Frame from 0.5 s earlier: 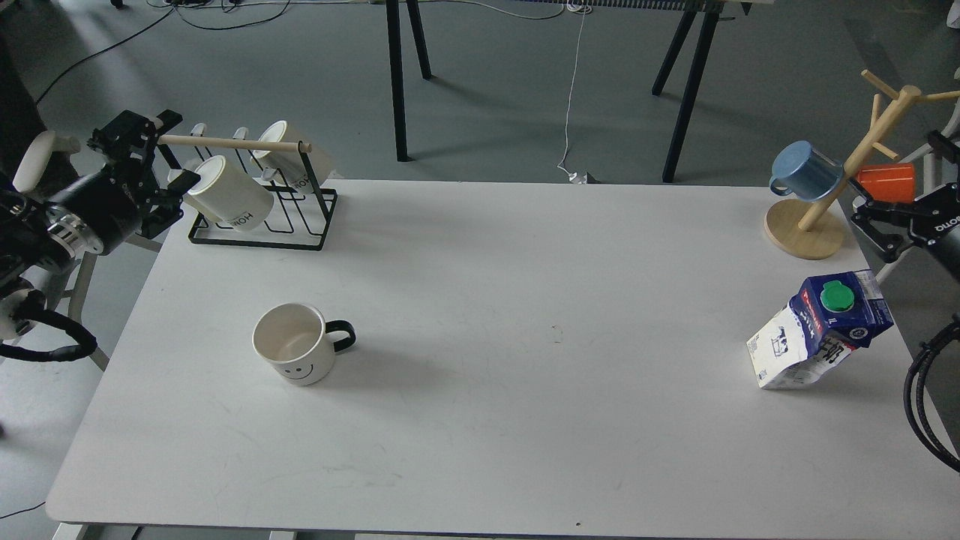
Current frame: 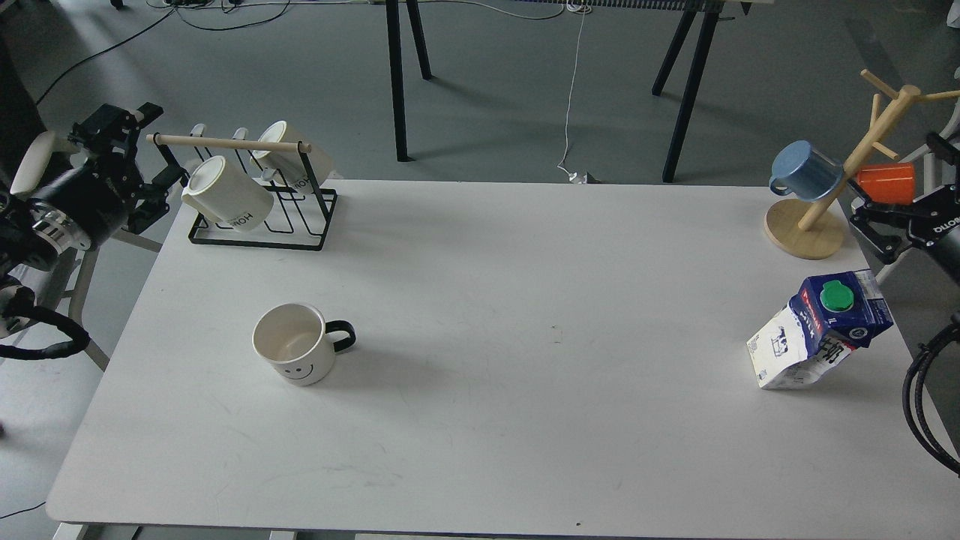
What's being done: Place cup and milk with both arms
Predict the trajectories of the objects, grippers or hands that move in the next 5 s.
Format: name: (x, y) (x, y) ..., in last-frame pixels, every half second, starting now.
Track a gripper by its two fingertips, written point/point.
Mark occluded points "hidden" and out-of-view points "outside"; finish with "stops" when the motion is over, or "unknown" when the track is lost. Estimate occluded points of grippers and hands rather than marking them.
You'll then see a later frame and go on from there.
white smiley mug with black handle: (298, 343) (298, 343) (298, 343) (298, 343) (298, 343) (300, 341) (335, 321) (412, 328) (488, 335) (520, 329) (532, 333)
robot's left gripper: (160, 117)/(182, 174) (216, 123)/(183, 153) (272, 275)/(227, 253) (298, 312)/(256, 293) (296, 324)/(267, 311) (284, 313)/(284, 313) (311, 299)/(311, 299) (445, 273)/(445, 273) (504, 312)/(499, 310) (506, 302)/(473, 294) (480, 265)/(447, 265)
robot's right gripper: (924, 142)/(849, 184) (929, 139)/(853, 180) (924, 155)/(851, 195) (916, 157)/(844, 197) (917, 164)/(844, 204) (917, 165)/(845, 205) (916, 175)/(845, 213) outside/(887, 221) outside/(901, 220) outside/(904, 218) outside/(907, 235)

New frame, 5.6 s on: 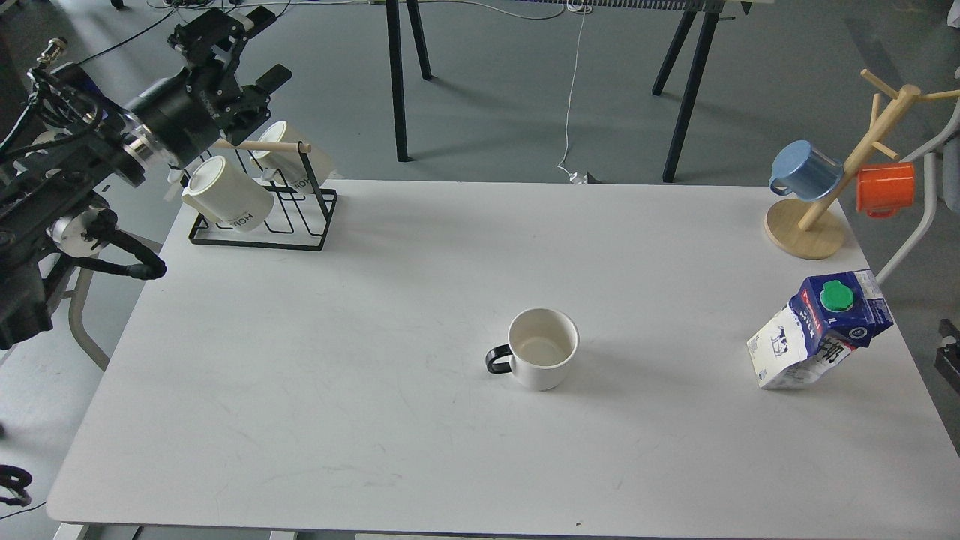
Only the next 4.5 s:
blue and white milk carton: (816, 330) (816, 330) (815, 329) (811, 329) (810, 329) (793, 319) (714, 284) (629, 300) (624, 303) (619, 307)
robot's left gripper: (259, 17)/(279, 72) (194, 37)/(224, 93) (219, 65)/(240, 118) (216, 78)/(236, 131) (217, 97)/(236, 149) (216, 107)/(234, 159) (215, 115)/(233, 167) (215, 121)/(232, 173) stops
robot's right gripper: outside/(946, 329) (896, 412)/(831, 425) (849, 382)/(788, 399) (815, 347)/(757, 366) (831, 322)/(775, 337) (797, 325)/(778, 330) (697, 282)/(681, 290) (631, 302)/(616, 312) (626, 311)/(608, 323) (641, 307)/(597, 337)

